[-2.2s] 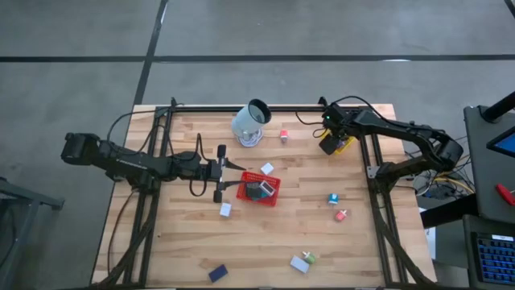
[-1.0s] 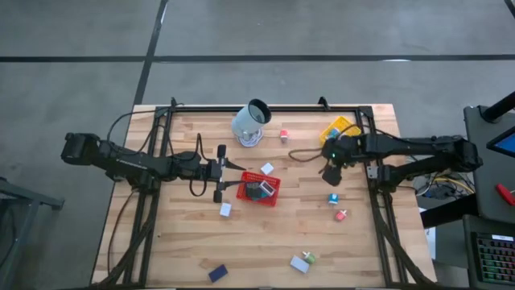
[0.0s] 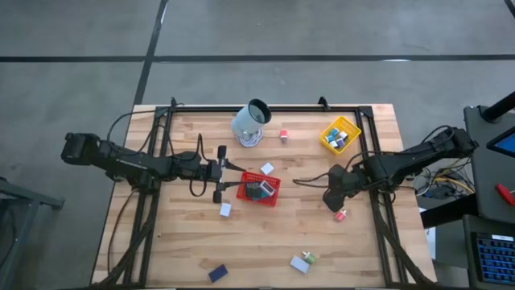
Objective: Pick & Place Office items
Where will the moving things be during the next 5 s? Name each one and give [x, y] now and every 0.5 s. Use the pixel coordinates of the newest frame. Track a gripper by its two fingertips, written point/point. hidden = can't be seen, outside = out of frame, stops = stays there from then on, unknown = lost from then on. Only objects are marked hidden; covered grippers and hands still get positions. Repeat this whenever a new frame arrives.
robot's right gripper: [330, 200]/[338, 193] [333, 201]/[342, 195] [330, 203]/[340, 199] [327, 207]/[337, 202] [324, 205]/[334, 201] [325, 203]/[332, 199] [326, 202]/[331, 199] [325, 201]/[330, 197] [317, 197]/[321, 193] [308, 193]/[312, 187] [301, 188]/[304, 182]

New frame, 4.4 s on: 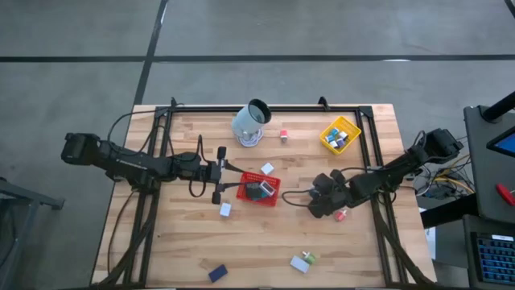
blue and white pencil sharpener: [315, 190] [308, 186] [302, 183] [299, 183] [296, 184] [294, 188] [292, 186] [289, 174] [289, 160] [291, 147] [296, 134]
robot's right gripper: [310, 194]/[314, 189] [302, 189]/[305, 183] [298, 185]/[301, 178] [293, 184]/[295, 176] [292, 188]/[294, 181] [292, 200]/[292, 192] [289, 191]/[288, 183] [286, 179]/[286, 171] [286, 163]/[286, 156] [287, 150]/[289, 143] [291, 139]/[293, 132]

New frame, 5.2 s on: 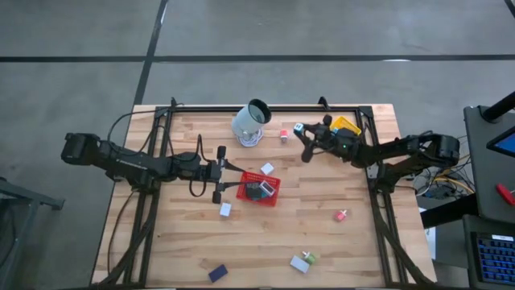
blue and white pencil sharpener: [299, 129] [309, 120] [322, 118] [330, 121] hidden hidden hidden hidden hidden hidden hidden
robot's right gripper: [294, 131]/[298, 125] [304, 120]/[309, 117] [318, 118]/[324, 116] [325, 120]/[331, 118] [330, 123]/[336, 121] [331, 130]/[336, 127] [332, 136]/[338, 133] [332, 139]/[338, 136] [331, 140]/[339, 136] [333, 136]/[342, 132] [325, 127]/[335, 122]

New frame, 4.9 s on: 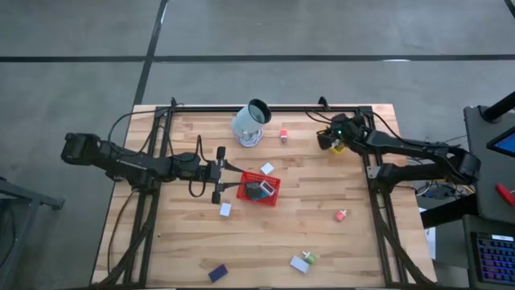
robot's left gripper: [245, 172]/[244, 183] [245, 172]/[244, 183] [245, 172]/[244, 183] [245, 177]/[243, 188] [245, 191]/[241, 202] [261, 209]/[256, 220] [271, 227]/[264, 238] [278, 230]/[269, 244] [282, 237]/[272, 251] [293, 251]/[282, 263] [301, 260]/[291, 272]
robot's right gripper: [327, 128]/[337, 123] [315, 130]/[323, 123] [301, 146]/[305, 136] [299, 156]/[301, 147] [299, 156]/[301, 147] [299, 157]/[301, 148] stops

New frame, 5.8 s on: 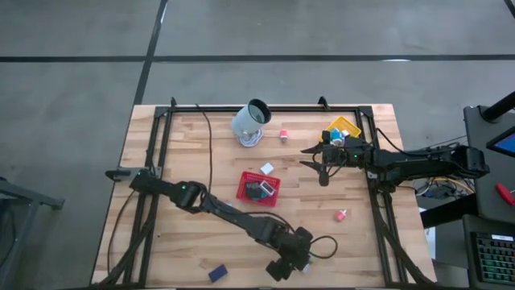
light gray rectangular block: [299, 264] [299, 265] [299, 265] [299, 265] [298, 268] [297, 270] [301, 275] [311, 283] [321, 286] [333, 286] [324, 263]
robot's left gripper: [304, 257]/[295, 269] [302, 259]/[293, 271] [303, 260]/[293, 272] [303, 260]/[293, 272] [301, 264]/[295, 271] [301, 264]/[295, 271] [304, 271]/[298, 277] [315, 279]/[308, 285] [326, 285]/outside [339, 286]/outside [331, 260]/[326, 270]

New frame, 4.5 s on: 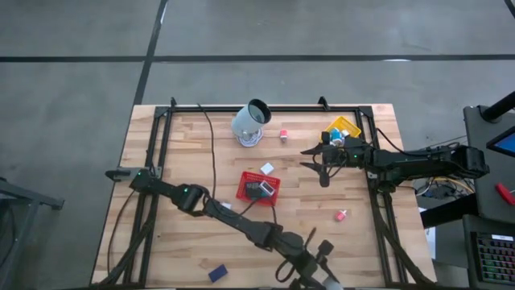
light gray rectangular block: [333, 286] [324, 263] [294, 227] [272, 204] [258, 191] [245, 180] [245, 173] [248, 173] [249, 177] [255, 184] [257, 185]
robot's left gripper: [339, 286]/outside [331, 260]/[326, 270] [293, 218]/[291, 228] [272, 198]/[272, 208] [260, 185]/[261, 194] [246, 175]/[247, 184] [246, 170]/[247, 178] [249, 169]/[250, 178] [250, 172]/[250, 181] [256, 179]/[255, 188] [257, 182]/[255, 189]

